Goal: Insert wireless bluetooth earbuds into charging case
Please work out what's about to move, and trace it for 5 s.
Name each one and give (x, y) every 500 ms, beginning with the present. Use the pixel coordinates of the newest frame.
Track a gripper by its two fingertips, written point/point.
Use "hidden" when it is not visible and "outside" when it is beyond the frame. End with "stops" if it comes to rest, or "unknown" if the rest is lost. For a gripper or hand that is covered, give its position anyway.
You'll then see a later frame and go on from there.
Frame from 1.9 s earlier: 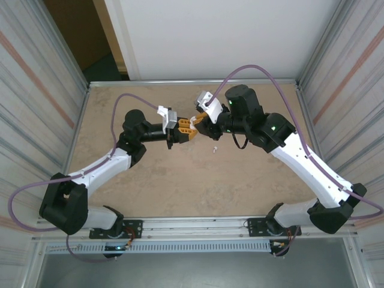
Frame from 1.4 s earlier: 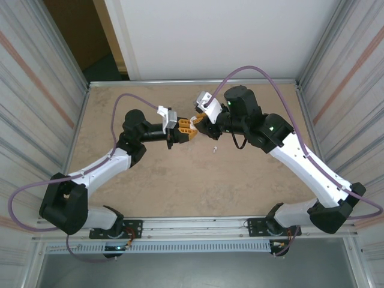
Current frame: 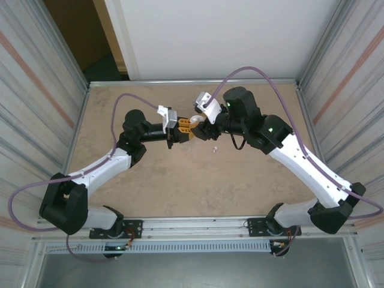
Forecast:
robot's right gripper: (191, 126)/(198, 114) (209, 119)/(224, 106) (228, 119)/(248, 114) (237, 121)/(255, 124) (235, 129)/(251, 134) (227, 136)/(241, 141) (218, 138)/(228, 141) (214, 144)/(222, 146) (212, 147)/(219, 148) stops

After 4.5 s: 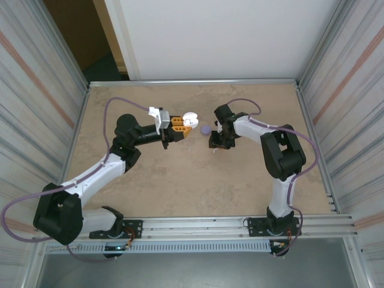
white earbud: (215, 149) (215, 149) (215, 149) (215, 146) (215, 141) hidden hidden hidden hidden hidden hidden
robot's right gripper: (212, 147)/(218, 148) (212, 147)/(217, 148) (213, 148)/(217, 148) (213, 147)/(217, 148) (215, 140)/(218, 140) (215, 131)/(218, 131) (216, 124)/(219, 124) (208, 113)/(211, 113) (197, 111)/(201, 110) (194, 111)/(197, 110) (192, 112)/(196, 111)

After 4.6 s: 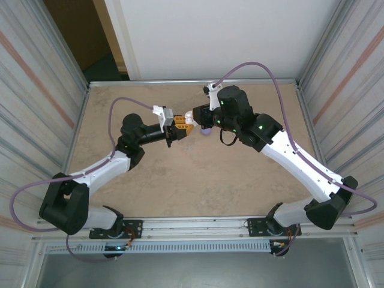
robot's right gripper: (194, 111)/(197, 110) (192, 112)/(196, 111) (192, 113)/(196, 111) (191, 114)/(197, 112) (200, 111)/(213, 108) (210, 114)/(227, 112) (214, 112)/(229, 113) (207, 117)/(217, 116) (199, 124)/(205, 120) (193, 127)/(199, 121) (193, 128)/(197, 121)

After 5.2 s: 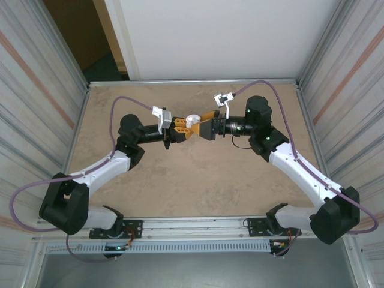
white round charging case: (193, 122) (193, 121) (194, 123) (194, 123) (193, 123) (193, 122) (190, 123) (187, 132) (187, 143) (189, 147) (190, 149)
robot's left gripper: (193, 126)/(194, 129) (194, 125)/(194, 129) (194, 125)/(194, 128) (194, 125)/(194, 129) (193, 124)/(193, 128) (192, 122)/(193, 126) (189, 122)/(190, 125) (185, 136)/(186, 138) (186, 148)/(188, 149) (189, 149)/(192, 149) (190, 152)/(193, 151)
robot's right gripper: (192, 127)/(197, 120) (191, 128)/(195, 120) (192, 128)/(196, 118) (193, 129)/(197, 117) (205, 130)/(212, 118) (210, 135)/(219, 125) (212, 138)/(221, 130) (212, 138)/(221, 130) (212, 138)/(222, 131) (213, 138)/(223, 132) (214, 138)/(224, 132)

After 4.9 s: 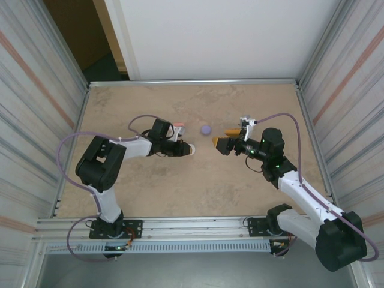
robot's left gripper: (190, 151)/(193, 151) (191, 151)/(193, 151) (190, 152)/(193, 152) (188, 153)/(193, 152) (188, 153)/(194, 152) (183, 151)/(192, 151) (177, 143)/(190, 144) (162, 130)/(178, 134) (132, 127)/(153, 130) (117, 133)/(140, 134) (112, 133)/(136, 133)
robot's right gripper: (214, 138)/(224, 132) (214, 138)/(224, 133) (214, 139)/(225, 134) (218, 138)/(229, 133) (222, 139)/(234, 135) (226, 138)/(239, 136) (230, 134)/(244, 134) (236, 134)/(252, 135) (245, 133)/(263, 135) (252, 138)/(272, 140) (260, 141)/(280, 145)

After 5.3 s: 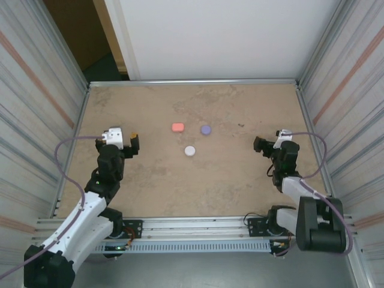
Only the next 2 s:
robot's left gripper: (108, 135)/(132, 133) (105, 135)/(129, 132) (107, 135)/(130, 133) (116, 137)/(137, 138) (113, 138)/(134, 137)
robot's right gripper: (260, 137)/(279, 140) (259, 137)/(278, 140) (255, 132)/(273, 133) stops

